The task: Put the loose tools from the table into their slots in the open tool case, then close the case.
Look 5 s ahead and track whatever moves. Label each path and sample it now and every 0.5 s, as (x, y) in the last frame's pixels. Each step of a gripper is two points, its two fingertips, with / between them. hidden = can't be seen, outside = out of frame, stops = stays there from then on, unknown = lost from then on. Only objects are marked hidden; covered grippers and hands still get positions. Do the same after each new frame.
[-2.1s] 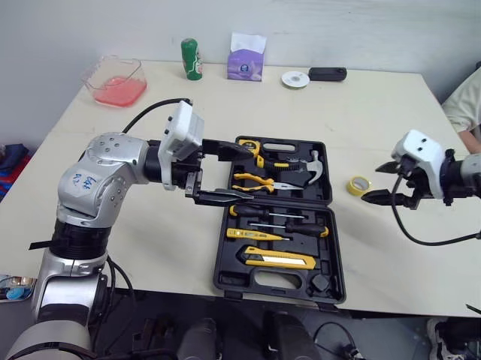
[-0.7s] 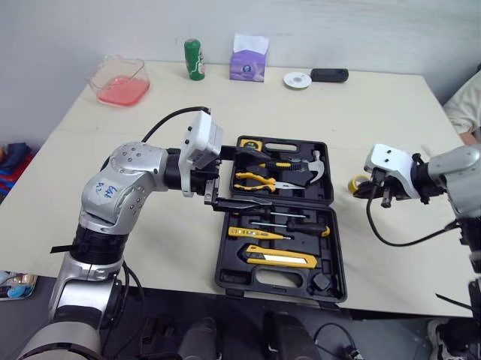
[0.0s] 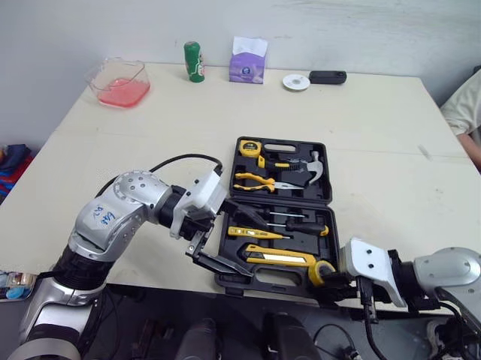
left gripper: (270, 227)/(253, 275) (276, 222)/(261, 272) (280, 221)/(266, 271) (277, 218)/(265, 266) (274, 214)/(262, 262) (225, 196)/(227, 222) (230, 196)/(230, 206) (235, 195)/(234, 200) (204, 186)/(210, 198) (239, 176)/(239, 181) (243, 174)/(243, 178)
right gripper: (322, 277)/(313, 290) (322, 281)/(318, 299) (309, 276)/(307, 285) (309, 273)/(307, 278) (313, 278)/(312, 283) (348, 218)/(346, 221) (336, 206)/(335, 210) (332, 198)/(331, 202) (358, 195)/(349, 206) (319, 176)/(319, 181) (319, 178)/(319, 182)

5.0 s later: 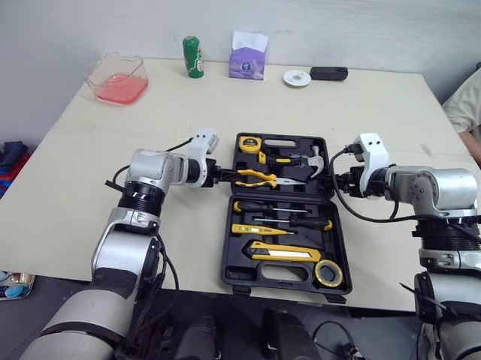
yellow tape roll: (326, 273) (334, 269) (322, 238) (296, 240) hidden hidden hidden hidden hidden hidden hidden
black tool case: (285, 215) (289, 210) (288, 164) (262, 194) (259, 211) (263, 212) (264, 210) (270, 211) (287, 215) (295, 220) (300, 227)
left gripper: (243, 174)/(243, 178) (243, 173)/(242, 178) (240, 139)/(239, 145) (188, 173)/(199, 197) (150, 192)/(166, 219) (172, 172)/(182, 187) (221, 150)/(221, 153) (232, 153)/(231, 156) (236, 161)/(235, 164) (241, 180)/(239, 184) (264, 189)/(262, 193)
right gripper: (319, 178)/(319, 182) (324, 178)/(324, 183) (329, 151)/(328, 157) (339, 199)/(334, 221) (349, 234)/(342, 262) (329, 256)/(325, 275) (300, 272)/(300, 276) (309, 269)/(309, 273) (339, 269)/(338, 274) (352, 252)/(350, 256) (358, 241)/(357, 245)

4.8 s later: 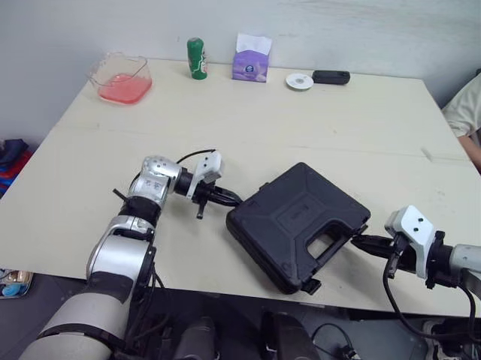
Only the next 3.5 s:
left gripper: (243, 200)/(241, 204) (295, 173)/(294, 177) (331, 206)/(330, 209) (331, 210)/(329, 213) (330, 214)/(328, 217) (329, 218)/(328, 220) (315, 233)/(313, 236) (302, 249)/(299, 252)
right gripper: (352, 238)/(350, 241) (368, 246)/(367, 250) (362, 231)/(361, 235) (358, 231)/(356, 234) (353, 230)/(352, 233) (349, 229)/(347, 232) (333, 250)/(332, 254) (317, 271)/(316, 275)

